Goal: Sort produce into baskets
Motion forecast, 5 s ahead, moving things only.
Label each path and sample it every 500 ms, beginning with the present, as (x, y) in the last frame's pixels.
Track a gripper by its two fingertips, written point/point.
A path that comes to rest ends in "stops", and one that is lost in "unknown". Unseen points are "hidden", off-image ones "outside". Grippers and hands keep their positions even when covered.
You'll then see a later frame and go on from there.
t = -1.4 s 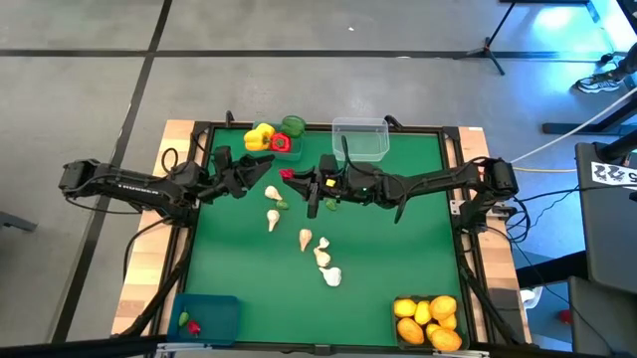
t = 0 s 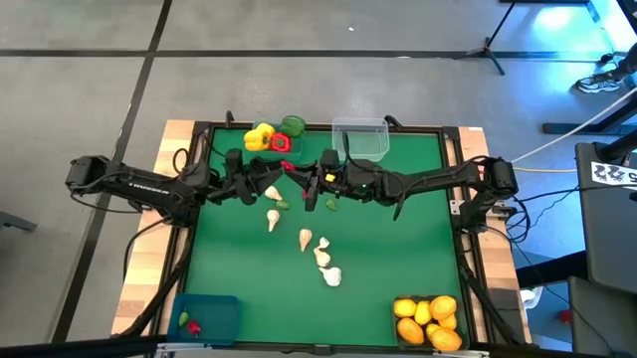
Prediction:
small red pepper: (287, 166) (287, 167) (287, 167) (287, 168) (287, 168) (287, 168) (285, 183) (270, 218) (213, 291) (201, 303) (194, 310)
robot's left gripper: (285, 162)/(282, 172) (287, 165)/(285, 173) (286, 165)/(285, 172) (286, 166)/(286, 171) (286, 166)/(286, 170) (286, 167)/(286, 169) (286, 167)/(286, 169) (270, 216)/(267, 218) (219, 287)/(216, 289) (197, 313)/(195, 316) (192, 311)/(185, 320)
robot's right gripper: (285, 170)/(286, 168) (285, 170)/(286, 168) (285, 172)/(286, 170) (285, 173)/(286, 171) (285, 174)/(286, 172) (285, 175)/(286, 172) (284, 180)/(288, 174) (292, 216)/(294, 206) (299, 229)/(302, 218) stops

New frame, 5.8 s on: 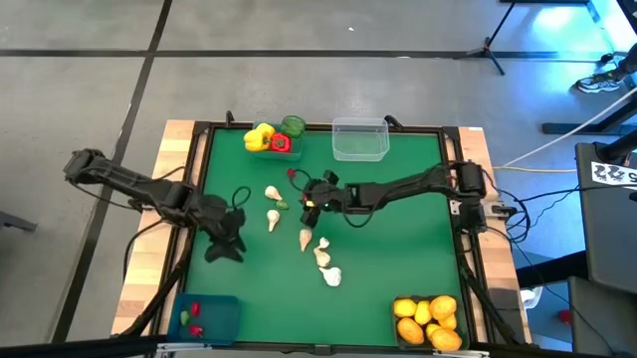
small red pepper: (306, 194) (305, 195) (296, 204) (287, 214) (272, 222) (247, 228) (238, 258) (235, 263) (234, 252) (234, 235) (234, 219)
robot's left gripper: (244, 252)/(241, 262) (256, 227)/(257, 237) (258, 218)/(261, 228) (261, 216)/(263, 226) (251, 201)/(248, 210) (246, 198)/(237, 207) (242, 206)/(231, 213) (242, 222)/(231, 229) (232, 218)/(219, 223) (240, 220)/(231, 226) (243, 223)/(235, 230)
robot's right gripper: (298, 200)/(304, 190) (301, 198)/(307, 189) (303, 199)/(305, 196) (291, 201)/(293, 198) (274, 232)/(275, 229) (245, 234)/(246, 230) (236, 260)/(237, 256) (234, 271)/(234, 267) (227, 243)/(228, 238) (232, 224)/(234, 219) (232, 217)/(233, 213)

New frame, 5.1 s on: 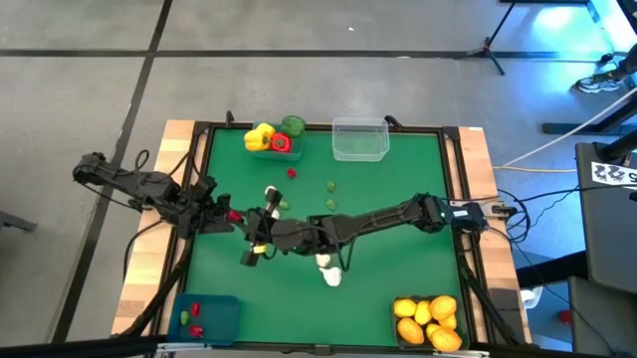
small red pepper: (234, 216) (235, 220) (235, 220) (236, 220) (236, 220) hidden hidden hidden (235, 243) (240, 235) (243, 233)
robot's right gripper: (231, 219)/(233, 214) (232, 226)/(234, 221) (232, 226)/(234, 221) (232, 222)/(234, 218) (233, 221)/(234, 217) (233, 219)/(234, 215) (233, 221)/(237, 212) (232, 226)/(239, 207) (235, 219)/(243, 202) (249, 230)/(255, 212) (289, 244)/(294, 227)

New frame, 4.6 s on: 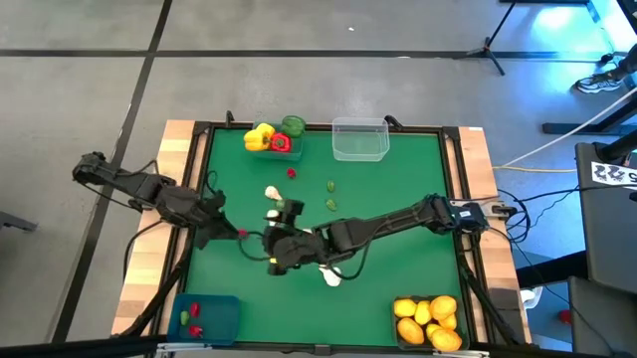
small red pepper: (242, 233) (243, 233) (243, 234) (243, 233) hidden hidden (236, 272) (217, 301) (208, 319) (224, 315) (228, 314)
robot's left gripper: (238, 235)/(238, 238) (240, 220)/(240, 230) (240, 221)/(243, 232) (244, 225)/(246, 235) (242, 229)/(245, 235) (251, 238)/(251, 238) (242, 275)/(242, 275) (227, 304)/(227, 304) (216, 324)/(215, 326) (219, 313)/(214, 321) (255, 279)/(253, 286)
robot's right gripper: (259, 235)/(265, 218) (290, 244)/(294, 227) (296, 241)/(300, 225) (297, 241)/(301, 224) (297, 241)/(302, 224) (298, 241)/(302, 224) (299, 240)/(303, 224) (299, 241)/(303, 225) (299, 242)/(303, 225) (299, 242)/(304, 225) (310, 223)/(316, 206)

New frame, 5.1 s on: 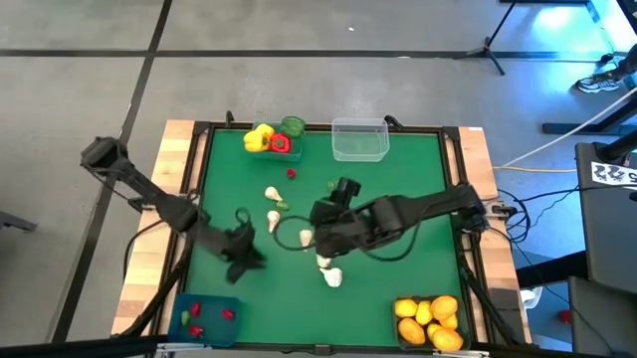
small green pepper: (282, 205) (282, 205) (282, 205) (282, 205) (281, 205) (279, 208) (277, 221) (220, 282) (201, 319) (205, 325) (205, 325)
white garlic bulb: (273, 219) (273, 219) (270, 223) (261, 238) stops
robot's left gripper: (265, 263)/(264, 270) (281, 198)/(283, 206) (286, 203)/(286, 211) (287, 205)/(287, 213) (283, 204)/(283, 211) (280, 208)/(280, 211) (282, 224)/(280, 228) (224, 283)/(221, 286) (203, 320)/(199, 325) (206, 316)/(200, 325) (219, 292)/(212, 305)
robot's right gripper: (315, 218)/(322, 201) (333, 207)/(341, 189) (339, 206)/(346, 188) (339, 206)/(346, 189) (339, 206)/(346, 189) (339, 206)/(346, 189) (339, 206)/(346, 189) (339, 206)/(346, 189) (339, 206)/(346, 189) (339, 206)/(346, 189) (322, 197)/(331, 180)

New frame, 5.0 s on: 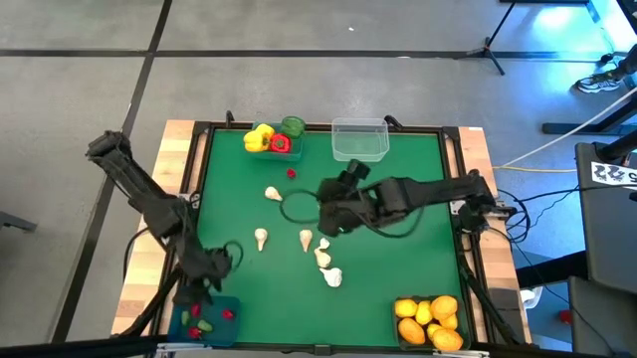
small red pepper: (291, 173) hidden hidden hidden hidden (265, 177) (251, 193) (225, 252) (223, 301) (226, 299) (230, 308)
robot's left gripper: (219, 292)/(212, 305) (250, 231)/(248, 244) (254, 223)/(253, 236) (254, 219)/(253, 232) (252, 217)/(252, 230) (248, 204)/(250, 217) (231, 177)/(234, 187) (214, 160)/(212, 168) (218, 168)/(215, 176) stops
robot's right gripper: (322, 197)/(331, 180) (286, 164)/(294, 153) (286, 176)/(293, 165) (286, 179)/(293, 169) (288, 177)/(289, 176) (259, 182)/(260, 179) (251, 188)/(252, 184) (225, 264)/(225, 259) (221, 311)/(220, 307) (224, 302)/(224, 298) (228, 309)/(228, 304)

